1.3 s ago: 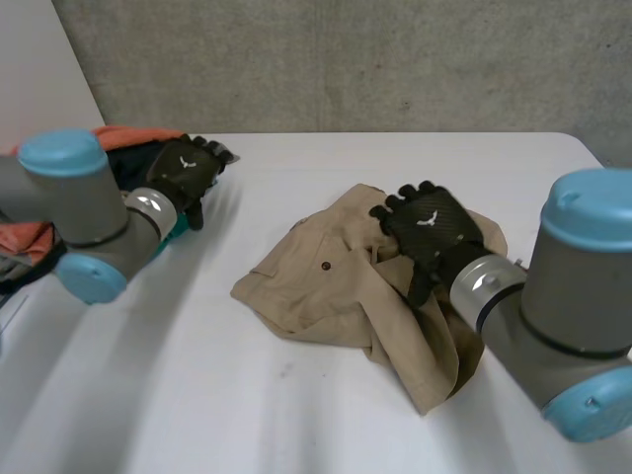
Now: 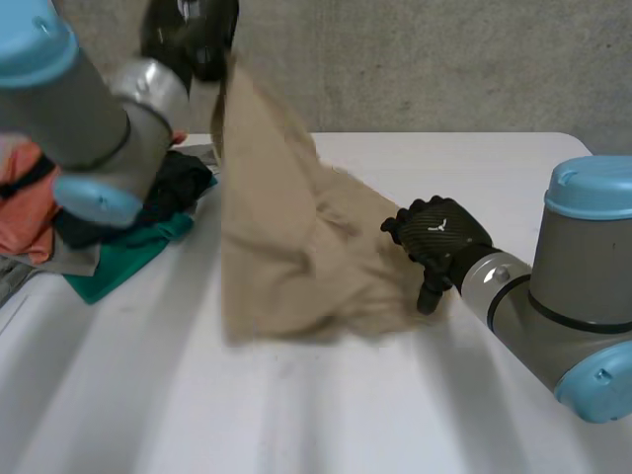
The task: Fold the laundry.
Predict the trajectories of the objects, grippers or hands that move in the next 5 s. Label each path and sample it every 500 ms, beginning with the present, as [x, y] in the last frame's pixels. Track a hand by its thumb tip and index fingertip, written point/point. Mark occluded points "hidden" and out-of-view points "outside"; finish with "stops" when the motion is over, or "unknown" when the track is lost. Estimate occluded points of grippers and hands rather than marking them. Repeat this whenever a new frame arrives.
khaki shorts: [306, 242] [308, 277] [308, 284] [301, 218] [297, 123] [311, 134] [321, 245] [316, 336] [313, 330] [309, 324] [308, 316]
left black-gloved robot hand: [215, 76]/[227, 59] [269, 219]/[309, 142] [234, 288]/[264, 231] [156, 198]/[175, 173] [112, 49]/[132, 33] [170, 128]/[186, 105] [207, 318]/[225, 294] [194, 369]/[263, 290] [202, 309]/[238, 268] [201, 306]/[228, 263] [199, 388]/[236, 323]
right black-gloved robot hand: [425, 310]/[386, 231] [451, 285]/[415, 205] [432, 317]/[398, 258] [447, 247]/[414, 205] [483, 117]/[454, 78] [448, 159]/[430, 125] [444, 314]/[421, 281] [504, 416]/[447, 371] [484, 406]/[434, 361] [462, 379]/[418, 332] [452, 336]/[417, 284]

